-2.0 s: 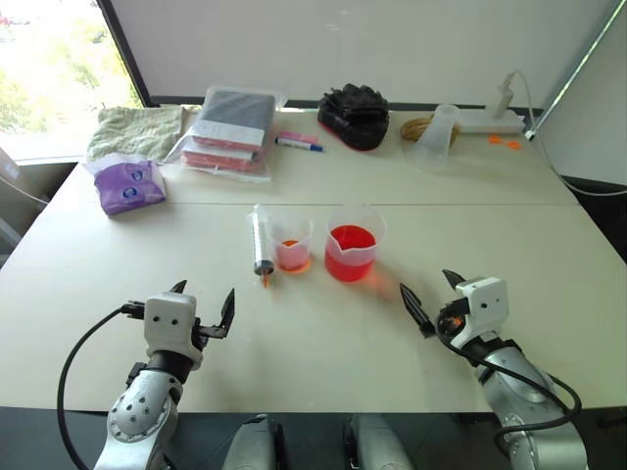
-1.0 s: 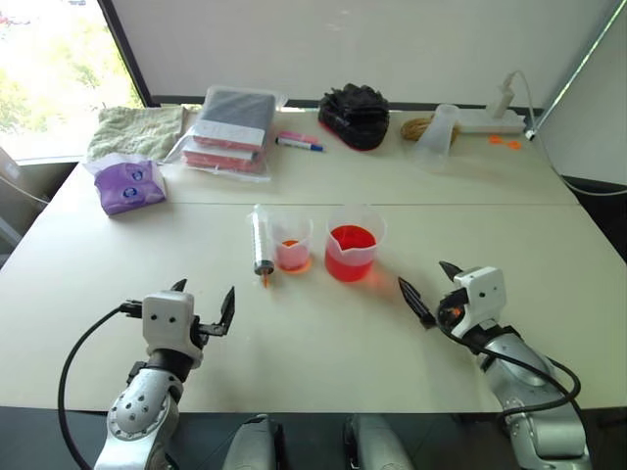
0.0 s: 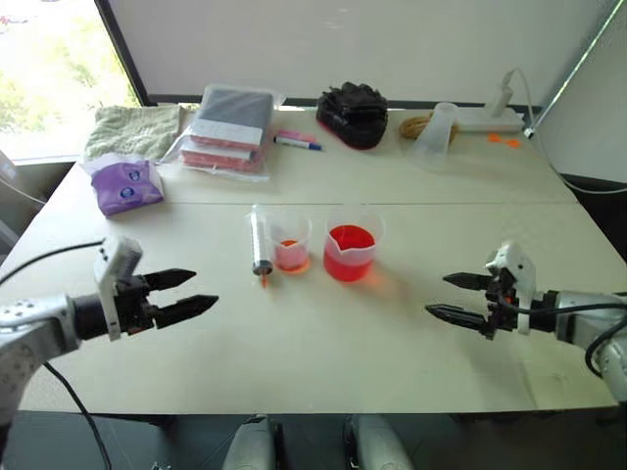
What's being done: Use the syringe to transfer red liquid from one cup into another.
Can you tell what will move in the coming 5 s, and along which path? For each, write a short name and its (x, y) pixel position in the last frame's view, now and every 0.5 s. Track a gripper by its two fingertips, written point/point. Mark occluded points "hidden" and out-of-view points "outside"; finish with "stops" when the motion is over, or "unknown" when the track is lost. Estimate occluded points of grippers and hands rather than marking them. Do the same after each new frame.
clear syringe with orange tip: (261, 243) (261, 243) (261, 243) (261, 243) (261, 243) (260, 243) (259, 243) (253, 242) (231, 246) (203, 150) (342, 65)
left gripper: (196, 273)/(218, 298) (205, 231)/(229, 245) (220, 220)/(246, 219) (228, 227)/(259, 219) (234, 232)/(266, 227) (239, 239)/(272, 235) (236, 245)/(270, 239) (239, 244)/(266, 241) (221, 247)/(245, 245) (197, 155)/(218, 148) (339, 56)/(362, 57)
right gripper: (425, 307)/(443, 278) (421, 267)/(432, 229) (406, 240)/(415, 194) (396, 236)/(407, 191) (395, 236)/(406, 190) (394, 234)/(406, 188) (393, 232)/(406, 186) (393, 229)/(407, 181) (388, 224)/(402, 177) (383, 221)/(398, 175) (399, 212)/(422, 169)

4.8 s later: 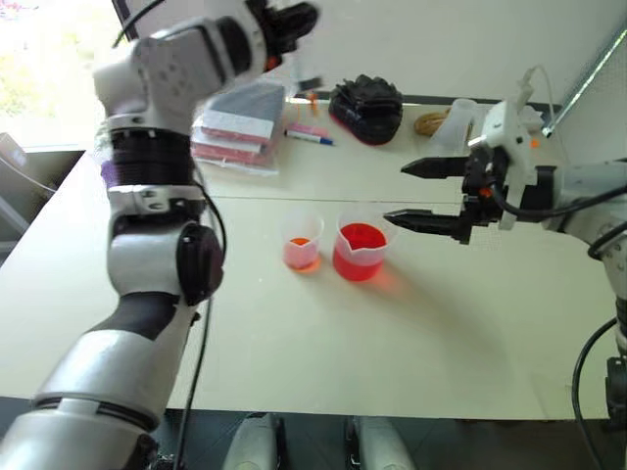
clear syringe with orange tip: (297, 29) (409, 119) (387, 184) (383, 190) (378, 197) (370, 195) (364, 192) (362, 191) (365, 188) (369, 184) (374, 186)
left gripper: (293, 18)/(317, 11) (408, 115)/(429, 127) (387, 177)/(402, 199) (381, 184)/(397, 205) (375, 191)/(392, 212) (367, 190)/(385, 210) (362, 185)/(380, 205) (360, 187)/(378, 205) (361, 188)/(378, 206) (362, 187)/(380, 206) (367, 189)/(385, 209)
right gripper: (383, 215)/(400, 169) (422, 208)/(455, 169) (423, 204)/(458, 166) (407, 184)/(446, 158) (391, 165)/(434, 150) (379, 156)/(406, 149) (375, 148)/(387, 144) (373, 144)/(382, 141) (377, 136)/(386, 133) (384, 127)/(393, 123) (387, 128)/(410, 121)

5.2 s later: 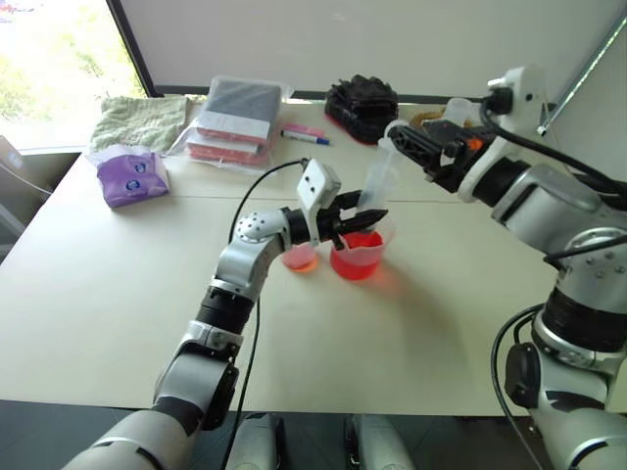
clear syringe with orange tip: (376, 188) (387, 190) (384, 179) (357, 114) (333, 135) (313, 155) (311, 159) (308, 164) (303, 164) (306, 166) (312, 172)
left gripper: (370, 191)/(388, 211) (378, 196)/(395, 216) (376, 180)/(396, 200) (351, 126)/(374, 142) (328, 145)/(350, 161) (309, 162)/(330, 177) (306, 165)/(328, 180) (304, 168)/(325, 183) (298, 166)/(318, 181) (301, 169)/(321, 185) (307, 173)/(328, 189)
right gripper: (389, 131)/(420, 121) (417, 146)/(450, 131) (425, 139)/(451, 127) (418, 142)/(444, 132) (392, 128)/(416, 117) (361, 101)/(386, 94) (336, 101)/(356, 96) (311, 102)/(325, 98) (309, 97)/(319, 94) (310, 105)/(321, 100) (312, 116)/(323, 111)

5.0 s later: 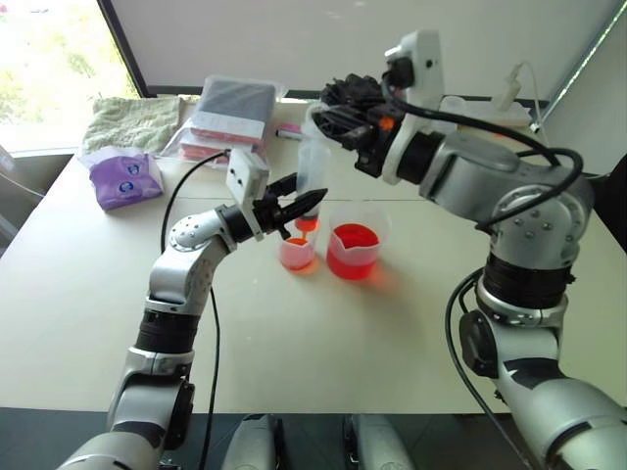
clear syringe with orange tip: (312, 172) (311, 181) (310, 185) (308, 185) (300, 170) (294, 151) (278, 156) (248, 154) (233, 215) (242, 262) (249, 262)
left gripper: (307, 173)/(328, 189) (307, 175)/(327, 191) (307, 175)/(326, 191) (305, 176)/(324, 192) (296, 162)/(318, 175) (289, 147)/(313, 157) (273, 152)/(297, 158) (240, 145)/(262, 144) (227, 202)/(248, 202) (237, 251)/(259, 253) (236, 246)/(260, 241)
right gripper: (312, 116)/(323, 111) (311, 131)/(322, 126) (310, 138)/(321, 133) (308, 139)/(322, 133) (313, 147)/(339, 136) (337, 150)/(358, 139) (344, 152)/(364, 141) (346, 161)/(365, 152) (358, 197)/(372, 178) (359, 271)/(365, 240) (358, 271)/(366, 240)

